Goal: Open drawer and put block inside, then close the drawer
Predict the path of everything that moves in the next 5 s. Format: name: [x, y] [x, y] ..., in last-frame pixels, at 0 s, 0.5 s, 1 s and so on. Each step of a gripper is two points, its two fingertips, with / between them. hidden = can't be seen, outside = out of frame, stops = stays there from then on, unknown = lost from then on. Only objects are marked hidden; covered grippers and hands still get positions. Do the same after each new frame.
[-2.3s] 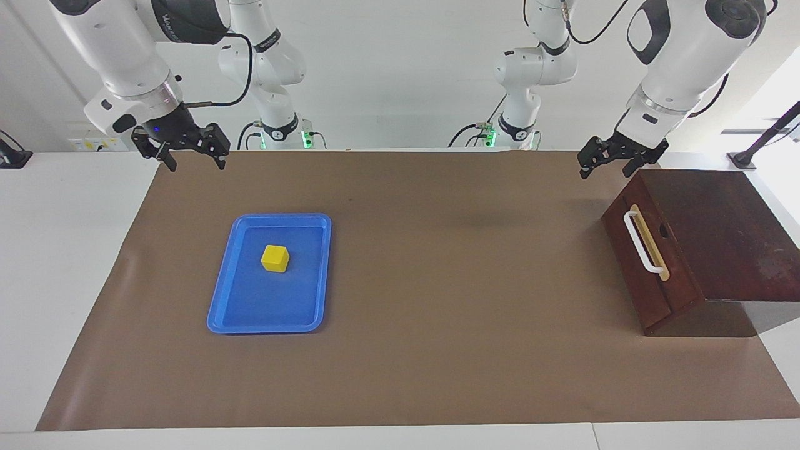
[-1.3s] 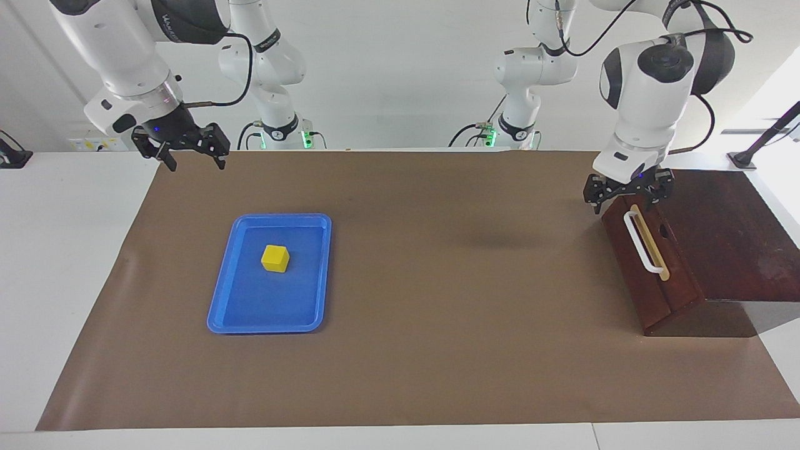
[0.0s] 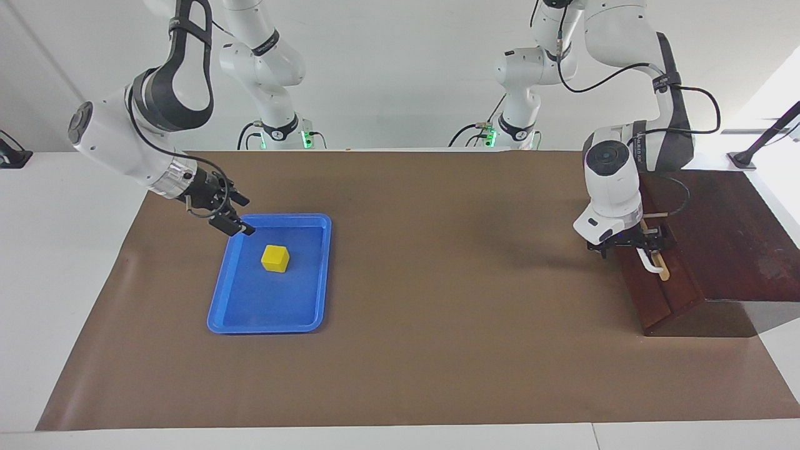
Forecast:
yellow block: [275, 259] [275, 259] [275, 259] [275, 259] [275, 259] [275, 259] [275, 259] [276, 258] [277, 259] [314, 251] [361, 241]
wooden drawer with white handle: [691, 246] [658, 246] [634, 246] [628, 246] stops
robot's left gripper: [607, 255]/[649, 255] [571, 263]/[611, 259] [546, 260]/[585, 255] [536, 259]/[574, 254] [539, 249]/[579, 242] [549, 237]/[580, 219] [543, 238]/[561, 211] [544, 237]/[557, 209] [543, 237]/[555, 208] [532, 236]/[538, 205] [506, 244]/[504, 212]
robot's right gripper: [247, 204]/[253, 231] [256, 213]/[256, 242] [259, 228]/[258, 257] [263, 238]/[259, 266] [264, 240]/[260, 269] [274, 243]/[271, 271] [272, 243]/[269, 271] [274, 250]/[272, 268] [274, 252]/[273, 268] [293, 248]/[292, 266] [362, 232]/[363, 251]

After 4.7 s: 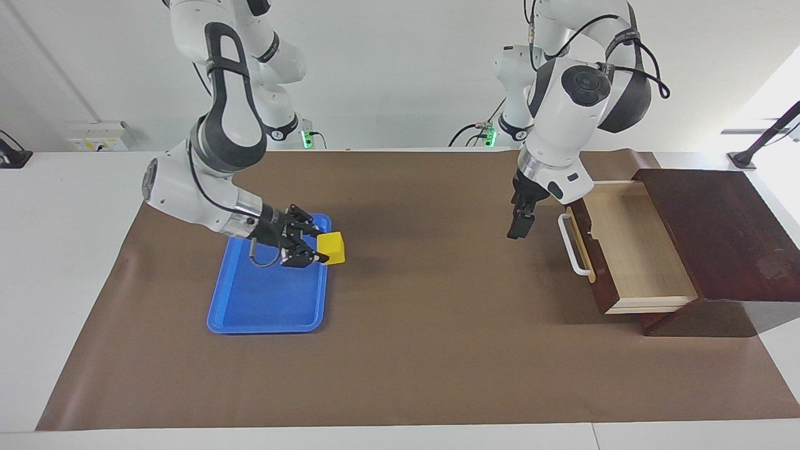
yellow block: [330, 248] [383, 237] [419, 229] [420, 231] [418, 233] [418, 234] [419, 234] [430, 237] [500, 236] [601, 227] [627, 226]
robot's left gripper: [514, 236]/[517, 205] [504, 249]/[500, 216] [445, 257]/[438, 225] [436, 260]/[428, 229] [430, 256]/[425, 232] [429, 253]/[425, 234] [430, 253]/[426, 234] [440, 256]/[436, 237] [505, 256]/[499, 236] [620, 243]/[611, 223] [659, 240]/[649, 221]
robot's right gripper: [324, 240]/[325, 259] [380, 228]/[382, 247] [413, 221]/[415, 240] [415, 223]/[417, 241] [414, 224]/[416, 243] [414, 226]/[415, 244] [414, 223]/[415, 245] [408, 216]/[408, 249] [356, 217]/[356, 252] [317, 202]/[323, 234] [306, 200]/[317, 229]

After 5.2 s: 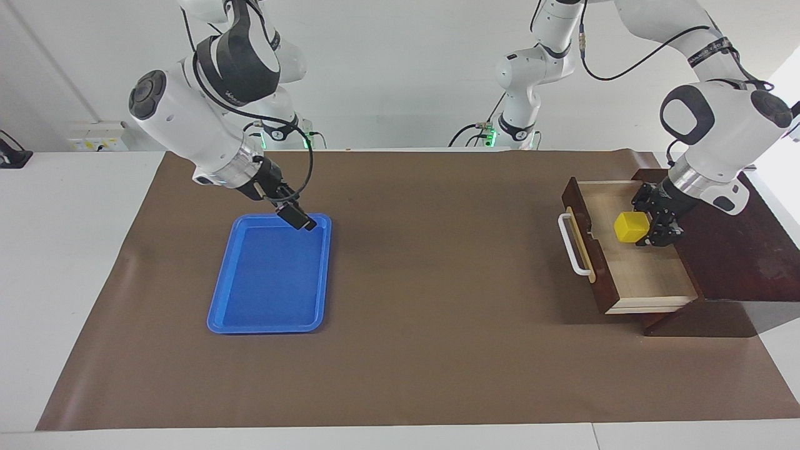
yellow block: [631, 226] [614, 224] [606, 229] [606, 229] [606, 229] [614, 229] [642, 229] hidden hidden hidden hidden
wooden drawer with white handle: [626, 246] [626, 246] [626, 246] [626, 246] [626, 246] [633, 246] [660, 246] [681, 246] [691, 246] stops
robot's left gripper: [640, 244]/[631, 225] [624, 241]/[616, 223] [638, 241]/[627, 211] [588, 236]/[576, 204] [580, 246]/[569, 213] [589, 250]/[579, 219] [627, 249]/[615, 218] [660, 248]/[645, 217] [662, 248]/[651, 216] [640, 222]/[655, 195] [591, 194]/[625, 185]
robot's right gripper: [296, 200]/[312, 225] [251, 192]/[283, 204] [215, 177]/[257, 177] [196, 158]/[241, 156] [182, 161]/[228, 158] [178, 167]/[225, 164] [177, 164]/[223, 161] [170, 164]/[216, 161] stops

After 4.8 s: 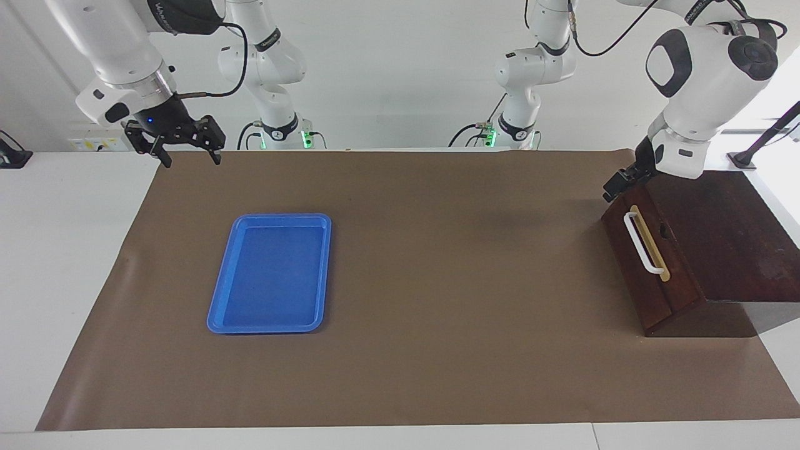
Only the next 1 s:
robot's left gripper: [609, 198]/[638, 183] [589, 193]/[625, 186] [591, 186]/[629, 181]

